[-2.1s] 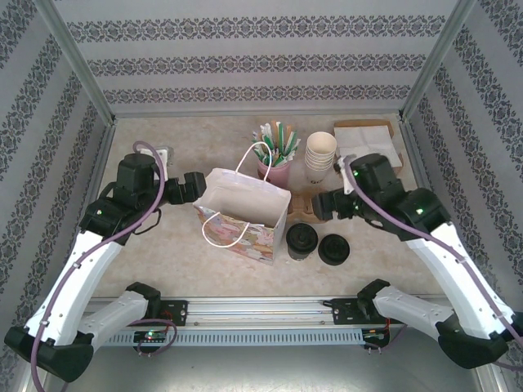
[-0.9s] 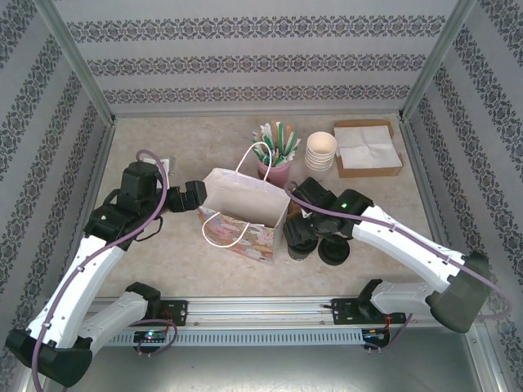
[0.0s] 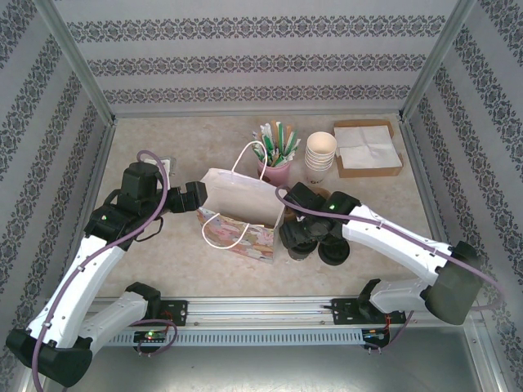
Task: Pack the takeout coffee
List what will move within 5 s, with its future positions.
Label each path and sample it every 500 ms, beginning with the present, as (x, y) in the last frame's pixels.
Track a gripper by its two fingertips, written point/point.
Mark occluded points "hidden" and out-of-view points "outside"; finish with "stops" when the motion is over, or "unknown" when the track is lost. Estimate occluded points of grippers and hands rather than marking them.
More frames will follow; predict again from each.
black lidded coffee cup: (301, 242) (301, 242) (301, 242) (301, 241) (305, 234) (314, 207) (313, 177) (289, 175) (269, 187) (261, 198) (263, 204)
robot's left gripper: (174, 191)/(203, 189) (175, 191)/(203, 189) (175, 191)/(203, 189) (176, 191)/(204, 190) (176, 192)/(204, 189) (176, 188)/(204, 186) (194, 192)/(216, 190) (205, 194)/(225, 194) (204, 194)/(225, 195) (199, 195)/(220, 197) (197, 197)/(219, 199)
robot's right gripper: (289, 238)/(313, 230) (289, 238)/(312, 230) (290, 238)/(312, 231) (290, 238)/(312, 231) (294, 234)/(315, 227) (310, 207)/(333, 200) (314, 178)/(338, 166) (290, 181)/(309, 165) (265, 193)/(280, 173) (256, 205)/(265, 184) (260, 211)/(267, 190)

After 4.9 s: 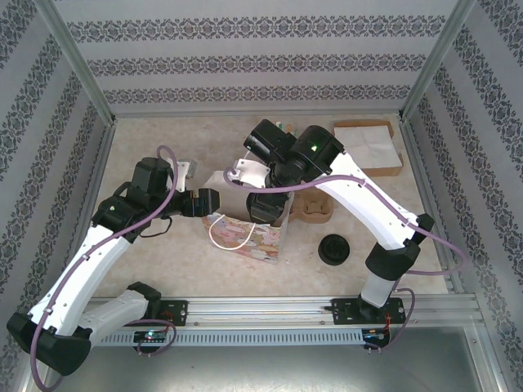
black lidded coffee cup: (263, 203) (264, 205) (265, 206) (266, 210) (266, 215) (266, 217) (266, 218) (266, 219) (265, 221) hidden hidden
robot's right gripper: (259, 211)/(266, 190) (262, 212)/(267, 193) (262, 213)/(267, 194) (261, 219)/(266, 201) (261, 223)/(266, 205) (262, 226)/(266, 208) (261, 229)/(266, 212) (260, 232)/(265, 215) stops

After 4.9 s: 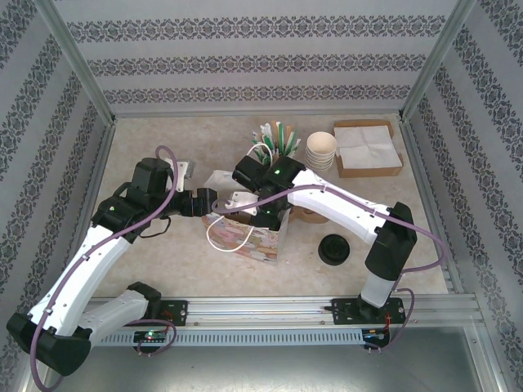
robot's right gripper: (259, 235)/(264, 217) (258, 238)/(263, 220) (255, 239)/(261, 221) (255, 241)/(262, 224) (253, 243)/(260, 226) (252, 245)/(258, 227) (251, 243)/(257, 226) (249, 243)/(256, 226) (249, 242)/(255, 226) (249, 243)/(257, 226) (251, 244)/(259, 224)

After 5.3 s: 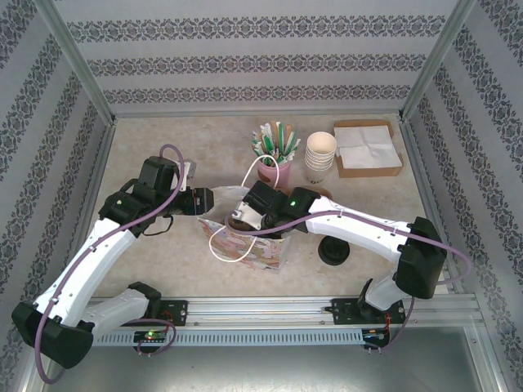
robot's left gripper: (196, 198)/(212, 199) (196, 198)/(212, 199) (196, 198)/(212, 199) (197, 199)/(213, 199) (198, 198)/(213, 198) (198, 195)/(213, 196) (197, 195)/(213, 196) (197, 195)/(213, 196) (197, 195)/(212, 195) (191, 192)/(207, 193) (189, 188)/(209, 188)
robot's right gripper: (254, 246)/(264, 224) (257, 242)/(268, 221) (256, 238)/(269, 216) (258, 233)/(273, 210) (257, 231)/(272, 209) (252, 229)/(269, 207) (252, 227)/(269, 206) (254, 225)/(271, 204) (253, 222)/(271, 201) (271, 189)/(293, 168) (305, 142)/(327, 135)

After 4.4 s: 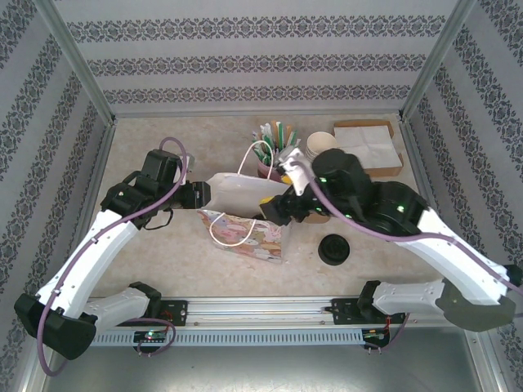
robot's left gripper: (191, 193)/(207, 193) (190, 188)/(208, 188) (186, 185)/(208, 185) stops
robot's right gripper: (262, 202)/(282, 180) (301, 149)/(326, 139) (289, 140)/(298, 134) (271, 138)/(277, 132) (270, 141)/(273, 134) (264, 145)/(266, 139) (263, 143)/(266, 137) (264, 141)/(264, 141) (268, 132)/(268, 131) (271, 129)/(272, 128) (271, 134)/(275, 129)

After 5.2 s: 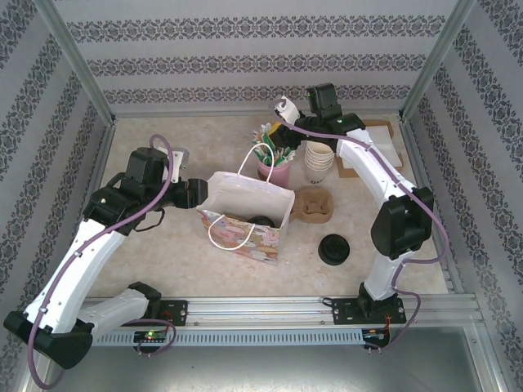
green wrapped straw: (280, 148) hidden hidden hidden hidden (280, 146) (282, 146) (282, 146) (281, 146) (281, 143) (285, 129)
robot's right gripper: (269, 136)/(272, 131) (264, 142)/(265, 139) (261, 140)/(264, 135) (260, 140)/(260, 140) (269, 129)/(269, 129) (279, 119)/(280, 119) (285, 121)/(290, 119) (284, 120)/(289, 118) (276, 115)/(277, 115) (274, 112)/(274, 112) (298, 86)/(299, 86)

